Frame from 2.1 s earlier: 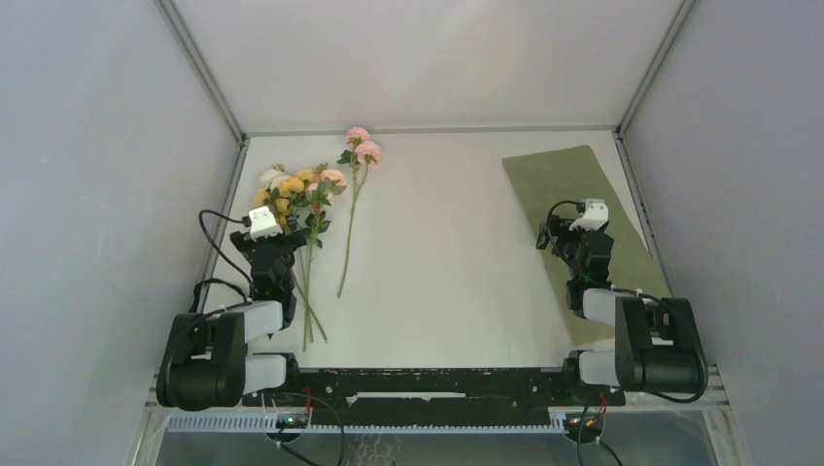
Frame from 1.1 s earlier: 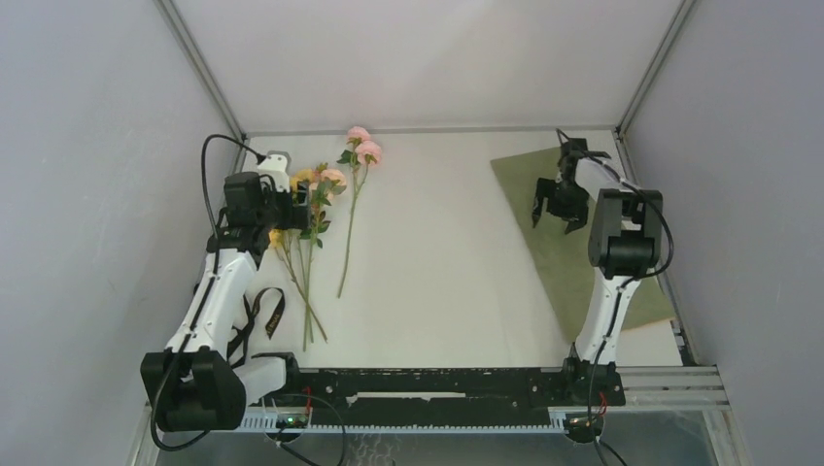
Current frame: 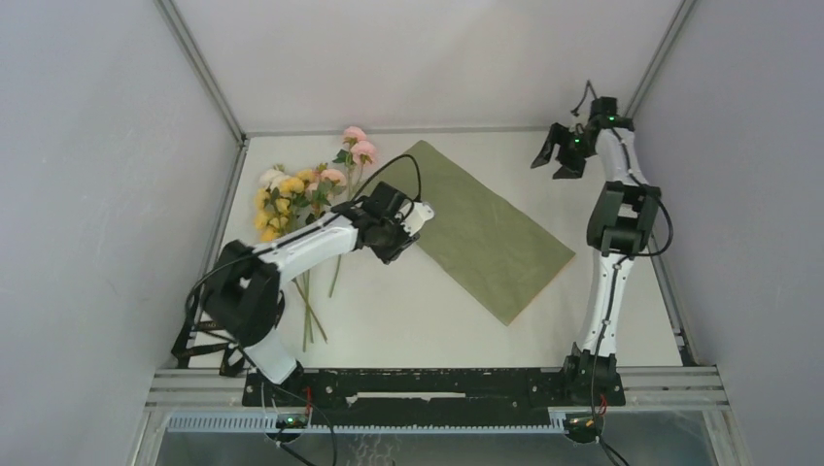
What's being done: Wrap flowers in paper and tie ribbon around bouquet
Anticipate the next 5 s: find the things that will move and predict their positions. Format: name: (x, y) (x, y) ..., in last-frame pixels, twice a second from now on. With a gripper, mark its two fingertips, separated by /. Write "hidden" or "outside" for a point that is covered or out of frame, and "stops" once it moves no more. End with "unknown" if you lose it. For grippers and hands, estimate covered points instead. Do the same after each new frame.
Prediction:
green and orange wrapping paper: (463, 230) (460, 234) (454, 244) (446, 242) (440, 234) (438, 237) (438, 240) (432, 217) (452, 211) (480, 229) (482, 234)
robot's left gripper: (388, 248)/(395, 256) (400, 238)/(405, 245) (393, 224)/(399, 229) (383, 204)/(403, 226) (389, 245)/(403, 282) (383, 251)/(396, 288) (379, 235)/(397, 265) (361, 219)/(361, 219) (344, 222)/(344, 222) (399, 234)/(399, 234) (368, 244)/(389, 235)
robot's right gripper: (532, 167)/(551, 177) (488, 192)/(503, 199) (479, 216)/(483, 219) (454, 211)/(454, 211) (431, 181)/(431, 181) (428, 170)/(428, 170) (433, 168)/(433, 168) (467, 174)/(480, 183) (518, 204)/(537, 214) (547, 211)/(566, 222) (521, 222)/(540, 229)

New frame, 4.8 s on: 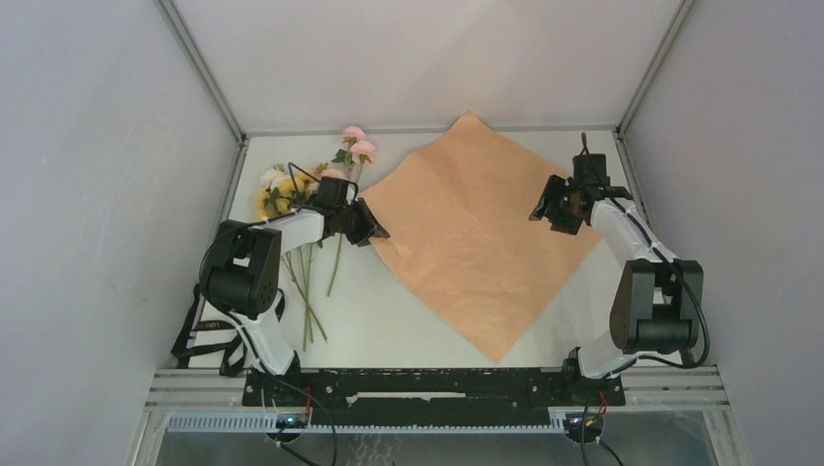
pink flower stem: (350, 196) (350, 196) (350, 196) (350, 199) (354, 193) (360, 185) (362, 185) (366, 180) (373, 165) (407, 160) (488, 171)
robot's left gripper: (384, 239)/(388, 236) (338, 210)/(360, 212) (340, 198)/(355, 202) (352, 207)/(352, 207) (320, 151)/(320, 151) (339, 207)/(348, 205) (350, 205)/(366, 203) (364, 197)/(364, 197) (360, 161)/(360, 161) (386, 177)/(387, 176) (308, 212)/(321, 211)
robot's right gripper: (532, 218)/(550, 227) (510, 224)/(529, 230) (508, 225)/(527, 230) (510, 224)/(529, 228) (481, 217)/(500, 217) (404, 221)/(417, 221) (411, 236)/(427, 235) (417, 240)/(433, 239) (384, 224)/(403, 221) (371, 213)/(371, 213) (476, 216)/(476, 216)

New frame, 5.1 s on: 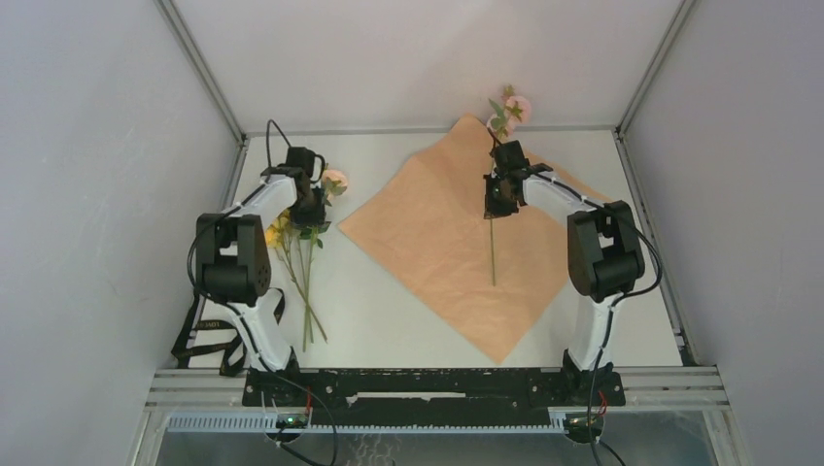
pink flower stem: (498, 173) (501, 195) stops
peach flower stem: (318, 242) (318, 242) (310, 216) (362, 187) (416, 158) (450, 183) (463, 202) stops
yellow flower stem: (288, 239) (288, 239) (290, 237) (289, 238) (289, 239) (288, 239) (288, 239) (286, 241) (285, 245) (304, 208) (331, 156)
robot's left gripper: (308, 229)/(320, 228) (310, 239)/(318, 240) (310, 210)/(310, 210) (351, 161)/(351, 161) (334, 176)/(353, 171) (279, 227)/(296, 220) (287, 244)/(294, 241) (281, 238)/(282, 237) (283, 248)/(283, 248) (266, 194)/(266, 194) (331, 161)/(332, 161)
robot's right gripper: (487, 217)/(487, 217) (488, 227)/(501, 226) (469, 215)/(493, 211) (344, 227)/(364, 209) (384, 210)/(384, 210) (475, 217)/(483, 217) (471, 216)/(485, 214) (470, 208)/(484, 206) (469, 214)/(483, 212) (425, 223)/(446, 212) (343, 220)/(366, 200)

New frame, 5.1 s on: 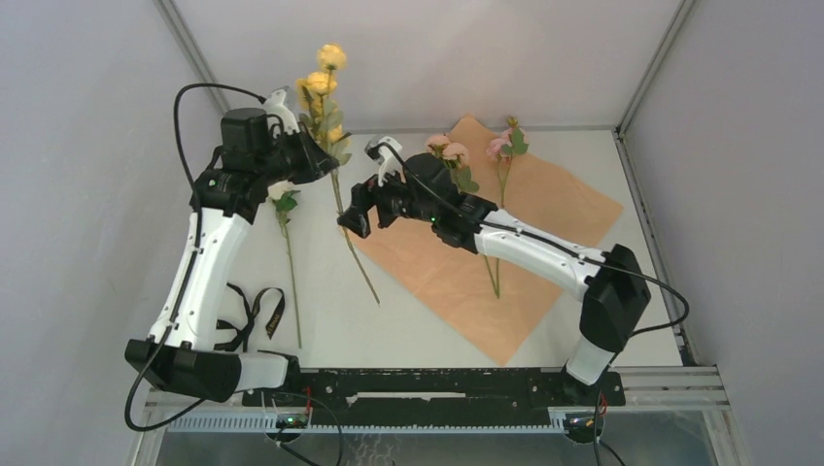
green and orange wrapping paper: (480, 236) (480, 236) (480, 236) (480, 236) (480, 236) (480, 236) (480, 236) (480, 236) (484, 236) (475, 241) (453, 251)
pink flower stem: (502, 194) (502, 194) (502, 194) (502, 194) (502, 194) (502, 194) (502, 194) (505, 194) (508, 195) (499, 200) (481, 209)
peach flower stem: (463, 202) (463, 202) (463, 202) (463, 202) (463, 202) (463, 202) (463, 202) (463, 202) (463, 202) (454, 206) (436, 214)
yellow flower stem: (333, 151) (415, 147) (462, 163) (457, 197) (457, 197) (457, 197) (456, 197) (456, 197) (456, 197) (446, 201) (427, 208)
white flower stem: (286, 243) (286, 243) (286, 243) (287, 232) (292, 183) (357, 180) (441, 193) (482, 198) (483, 198) (473, 203) (454, 212)
robot's left gripper: (336, 162)/(336, 162) (314, 169)/(342, 162) (272, 239)/(298, 229) (293, 242)/(293, 241) (285, 195)/(285, 195) (381, 194)/(381, 194) (351, 230)/(376, 212) (359, 261)/(383, 241) (390, 261)/(407, 246) (396, 256)/(396, 256) (341, 271)/(347, 265)
robot's right gripper: (340, 219)/(363, 201) (369, 214)/(369, 214) (474, 215)/(480, 214) (481, 222)/(496, 220) (438, 209)/(459, 204) (355, 230)/(370, 225) (434, 207)/(434, 207) (473, 202)/(496, 199) (522, 226)/(544, 232) (520, 226)/(539, 233) (483, 229)/(499, 232)

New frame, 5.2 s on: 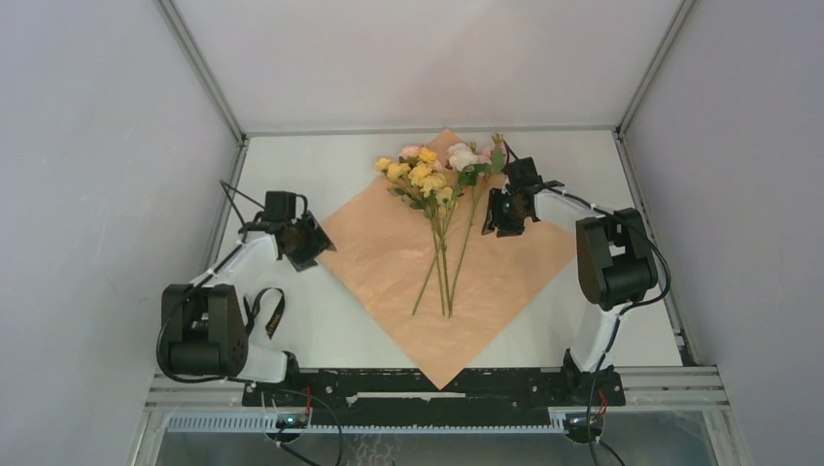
pink flower stem: (475, 211) (472, 211) (461, 209) (455, 209) stops
robot's left gripper: (317, 262)/(334, 249) (395, 247)/(395, 247) (430, 256)/(431, 257) (439, 247)/(441, 248) (412, 290)/(413, 322) (433, 328)/(422, 358) (437, 335)/(423, 368) (442, 343)/(423, 377) (437, 358)/(434, 364) (438, 364)/(428, 380) (443, 361)/(440, 367)
robot's right gripper: (486, 231)/(498, 234) (486, 207)/(488, 208) (456, 210)/(458, 211) (466, 214)/(471, 215) (491, 292)/(508, 295) (469, 339)/(490, 342) (454, 332)/(471, 337) (451, 328)/(467, 333) (452, 327)/(468, 332) (454, 324)/(470, 329) (456, 322)/(472, 327)

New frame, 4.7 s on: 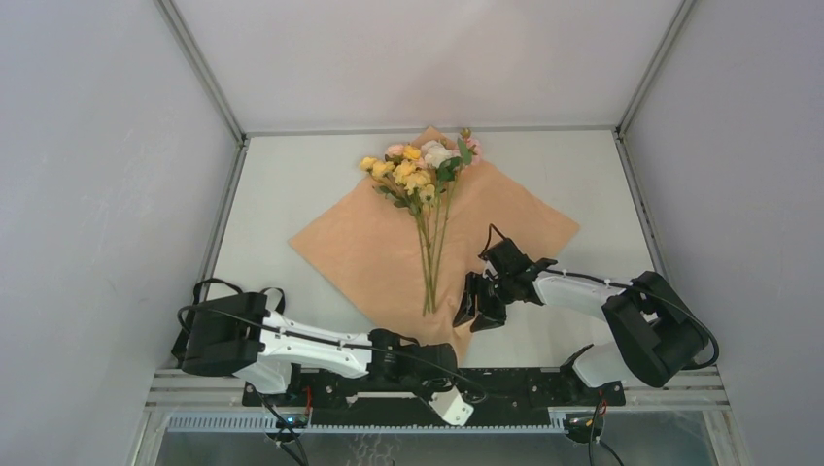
green and orange wrapping paper: (434, 251) (434, 249) (434, 241) (433, 229) stops
robot's left gripper: (440, 364)/(430, 379) (444, 360)/(442, 363) (436, 326)/(436, 326) (431, 255)/(431, 255) (428, 251)/(428, 251) (426, 255)/(426, 255) (426, 257)/(426, 257) (406, 245)/(418, 267) (390, 281)/(397, 305) (389, 288)/(395, 313) (389, 300)/(389, 300)
robot's right gripper: (455, 323)/(471, 328) (458, 321)/(473, 326) (461, 301)/(479, 304) (468, 263)/(484, 267) (461, 265)/(476, 270) (462, 277)/(476, 281) (458, 283)/(475, 282) (466, 288)/(466, 288) (467, 289)/(467, 289) (467, 289)/(467, 289) (473, 297)/(473, 297)

